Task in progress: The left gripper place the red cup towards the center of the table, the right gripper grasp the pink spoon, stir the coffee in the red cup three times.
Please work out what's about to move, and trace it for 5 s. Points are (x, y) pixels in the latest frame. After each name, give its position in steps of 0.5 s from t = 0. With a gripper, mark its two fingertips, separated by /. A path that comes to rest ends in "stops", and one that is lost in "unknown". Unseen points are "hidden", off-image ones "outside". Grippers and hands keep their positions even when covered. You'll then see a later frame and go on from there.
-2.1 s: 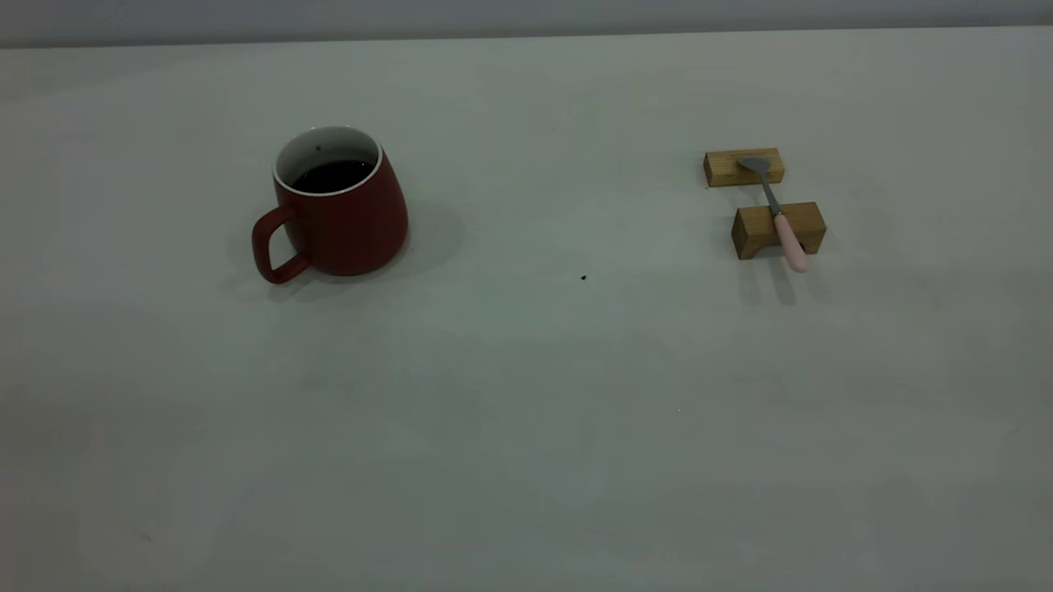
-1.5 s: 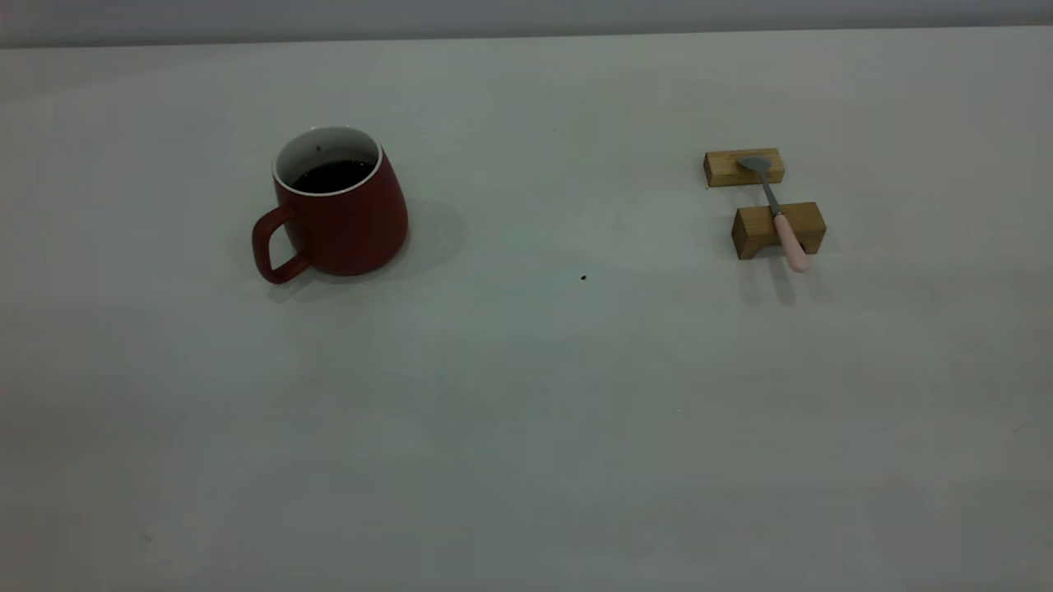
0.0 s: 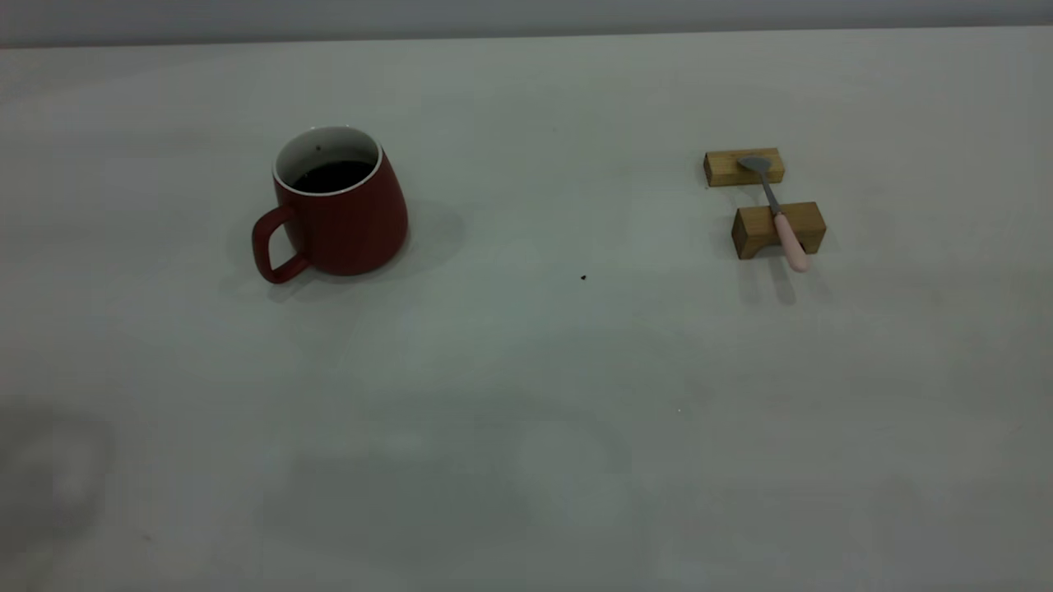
red cup of coffee: (336, 202) (336, 202) (336, 202) (356, 202) (404, 202) (461, 196) (512, 189) stops
robot's left gripper: outside outside (130, 141)/(156, 169) (253, 166)/(264, 197) (316, 176)/(323, 207) (431, 175)/(442, 208) (435, 171)/(445, 205) outside outside outside outside

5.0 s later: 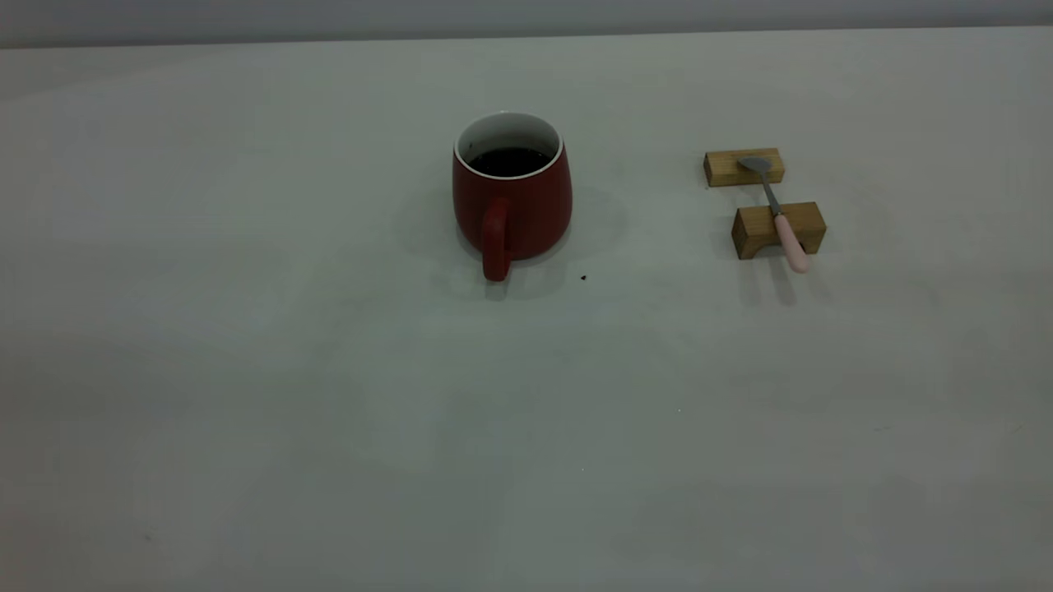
robot's right gripper: outside outside outside outside outside outside (867, 73)/(939, 94) (791, 179)/(858, 180) (768, 216)/(834, 215) (754, 252)/(819, 252) (759, 267)/(812, 267)

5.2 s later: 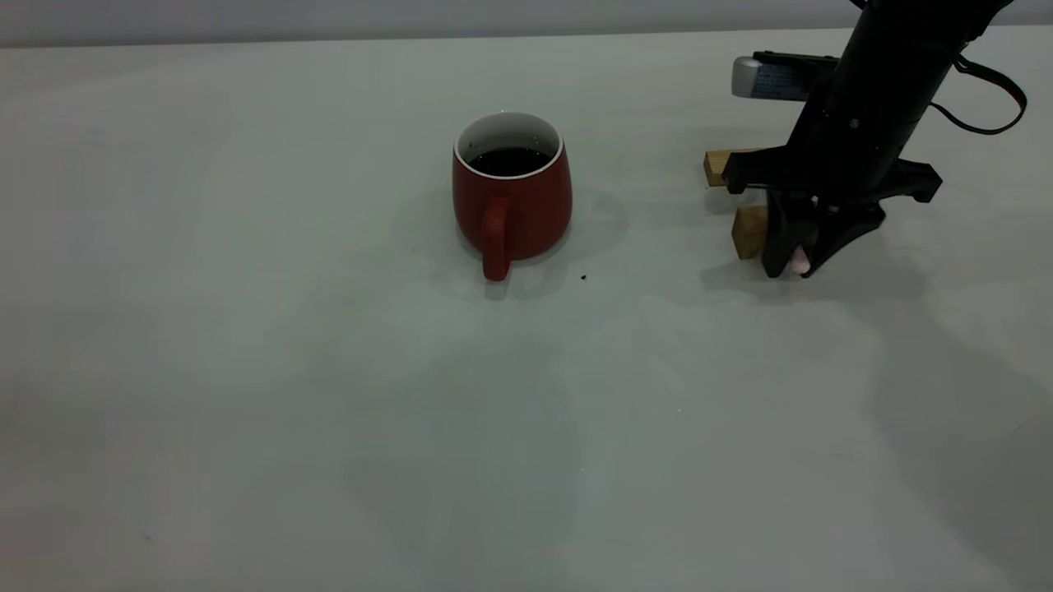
pink-handled spoon: (777, 214) (720, 150) (588, 49) (510, 16) (499, 81) (475, 143) (523, 130) (518, 132) (513, 134) (511, 137) (513, 143)
robot's right gripper: (770, 267)/(801, 267) (750, 182)/(765, 185) (497, 6)/(505, 27) outside (445, 23)/(444, 38) (427, 103)/(426, 117) (480, 81)/(480, 94) (419, 89)/(418, 103) (465, 79)/(465, 93) (475, 98)/(474, 110) (467, 101)/(467, 114)

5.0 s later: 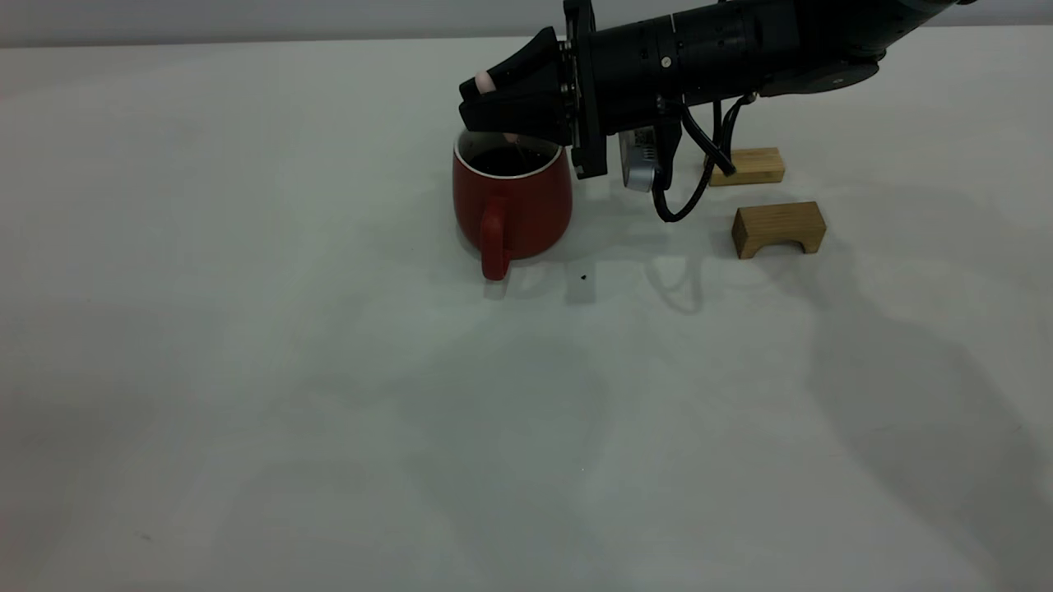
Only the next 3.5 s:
pink-handled spoon: (513, 143) (493, 148) (476, 151) stops
robot's right gripper: (467, 101)/(467, 114) (466, 104)/(471, 146) (475, 74)/(495, 123) outside outside outside outside outside

